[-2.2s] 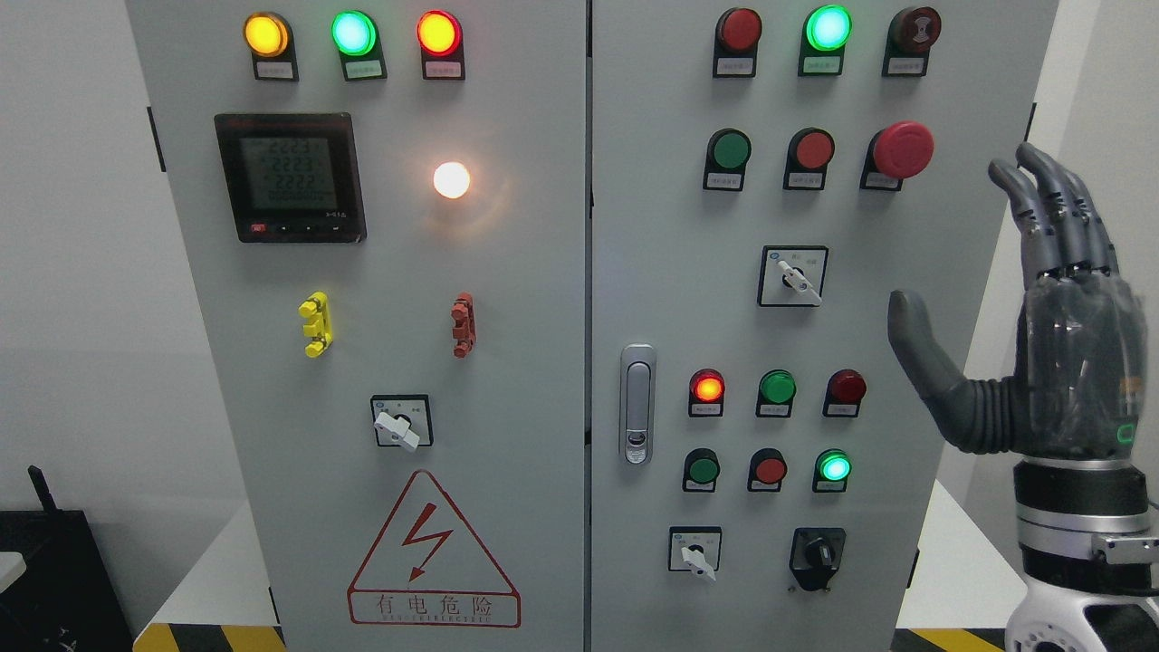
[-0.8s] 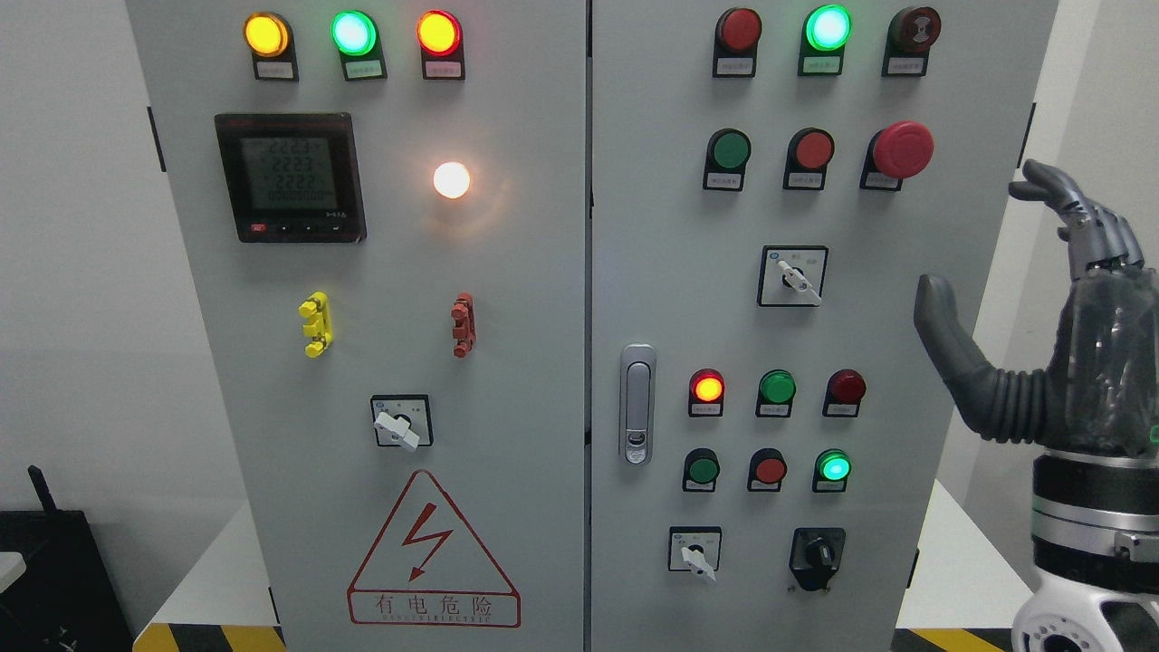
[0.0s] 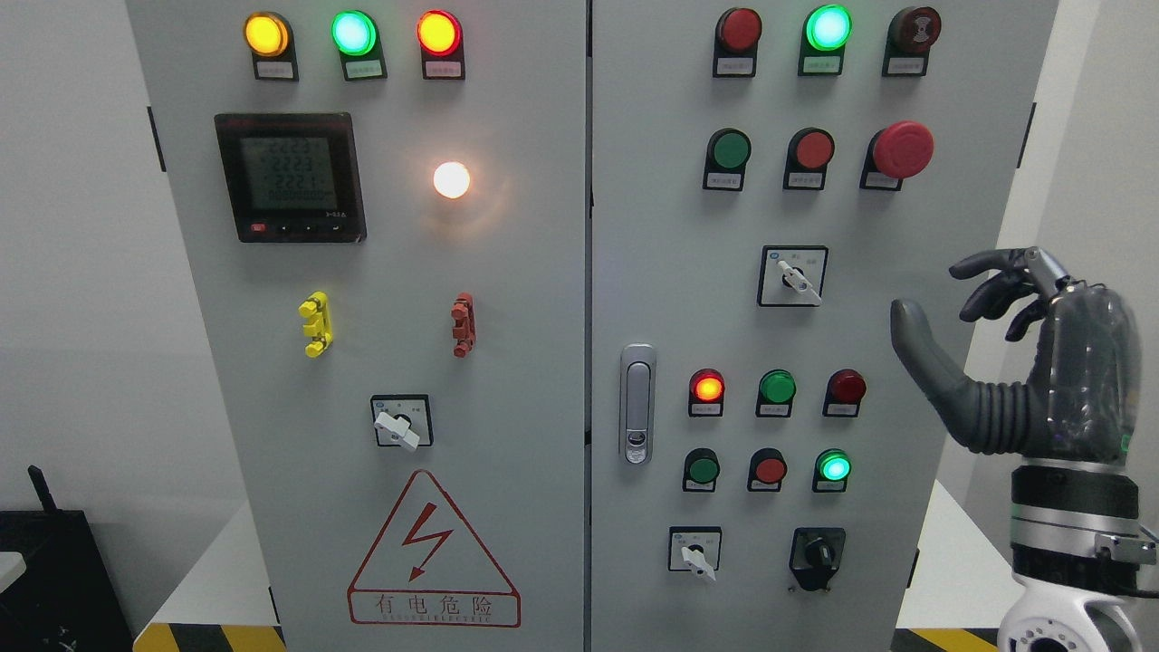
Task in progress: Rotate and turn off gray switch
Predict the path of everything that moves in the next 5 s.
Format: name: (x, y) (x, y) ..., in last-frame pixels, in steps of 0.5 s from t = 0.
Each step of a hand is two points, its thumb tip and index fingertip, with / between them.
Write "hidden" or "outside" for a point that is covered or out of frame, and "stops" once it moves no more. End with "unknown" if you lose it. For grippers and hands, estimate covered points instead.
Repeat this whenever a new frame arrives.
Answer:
gray robot hand: (904, 306)/(954, 270) (866, 321)/(913, 299) (833, 324)/(880, 306) (810, 315)/(856, 299) (790, 303)/(835, 288) (785, 295)/(829, 282) (782, 292)/(828, 279) (776, 290)/(819, 281) (769, 289)/(810, 282) (761, 288)/(802, 281) (762, 279)/(804, 275)

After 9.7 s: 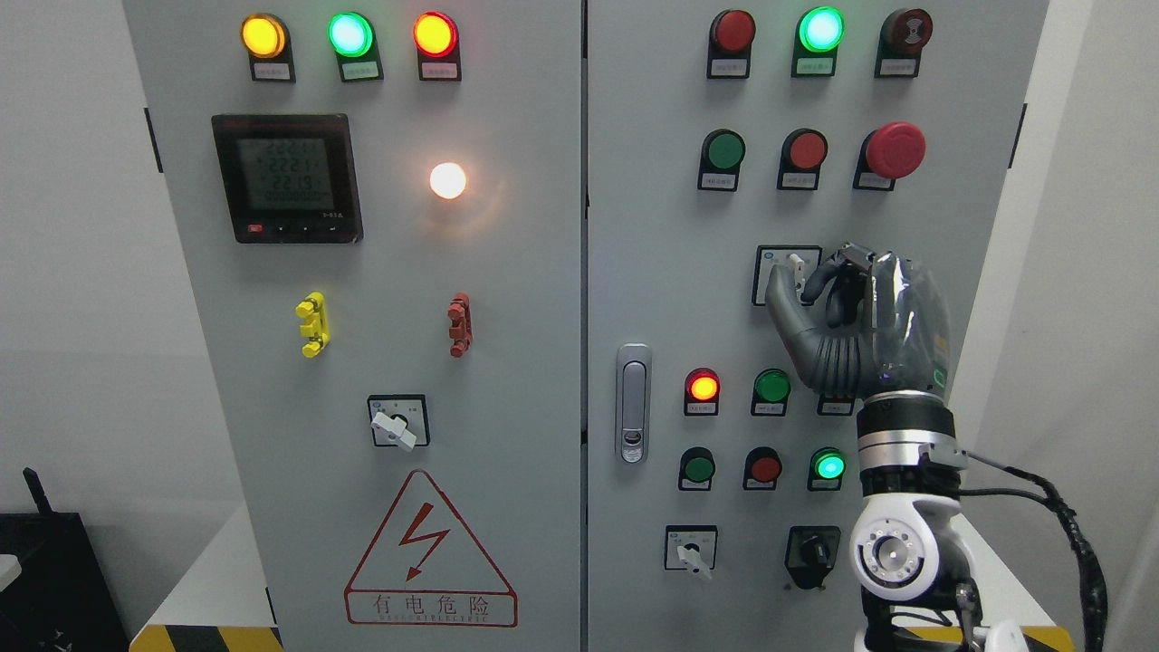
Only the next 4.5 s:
gray robot hand: (780, 268)/(804, 297) (782, 266)/(806, 299) (768, 273)/(806, 301) (764, 275)/(807, 303) (764, 276)/(809, 302) (769, 279)/(813, 300) (783, 284)/(831, 308) (805, 345)/(844, 325) (820, 410)/(860, 316) (830, 430)/(894, 303)

